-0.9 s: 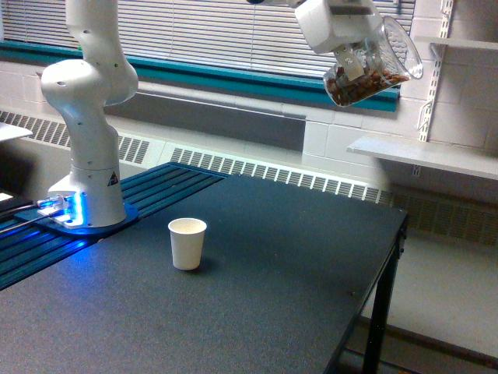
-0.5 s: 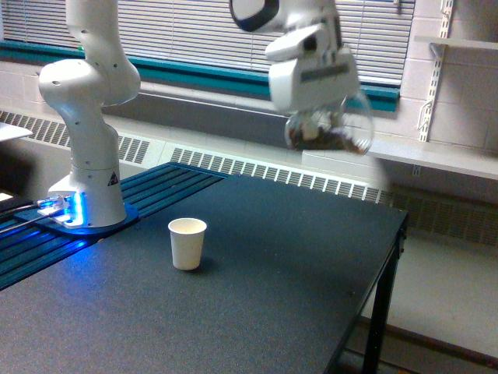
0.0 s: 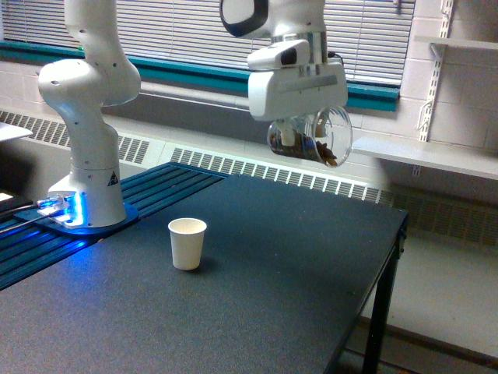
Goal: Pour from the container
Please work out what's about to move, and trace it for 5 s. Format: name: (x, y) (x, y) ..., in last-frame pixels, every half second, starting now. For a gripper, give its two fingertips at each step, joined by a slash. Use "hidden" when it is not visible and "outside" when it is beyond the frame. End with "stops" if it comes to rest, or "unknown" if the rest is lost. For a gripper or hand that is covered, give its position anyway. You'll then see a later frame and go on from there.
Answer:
clear plastic cup: (310, 136) (293, 122) (274, 116) (255, 109) (239, 102) (225, 111) (213, 121) (200, 130) (190, 140) (181, 147) (171, 150)
brown almonds: (304, 148) (288, 136) (271, 129) (254, 122) (239, 115) (225, 124) (212, 132) (199, 141) (190, 151) (181, 159) (170, 162)
gripper: (302, 142)/(305, 141) (284, 130)/(287, 129) (263, 120)/(267, 119) (246, 115)/(250, 115) (232, 108)/(236, 109) (218, 119)/(222, 119) (205, 128)/(208, 129) (193, 134)/(196, 134) (185, 142)/(188, 143) (176, 148)/(180, 149) (164, 153)/(167, 154)

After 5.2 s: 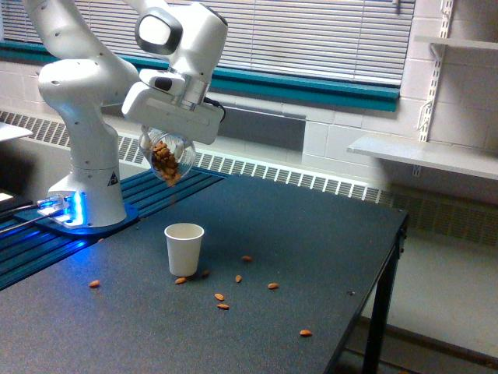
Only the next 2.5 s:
clear plastic cup: (167, 151) (162, 155) (161, 162) (164, 168) (167, 174) (168, 178)
brown almonds: (165, 162) (160, 171) (157, 177) (160, 189) (162, 226) (160, 263)
gripper: (161, 153)/(165, 154) (155, 156)/(158, 157) (153, 161)/(156, 162) (157, 166)/(161, 167) (161, 171)/(164, 172) (163, 175)/(166, 176)

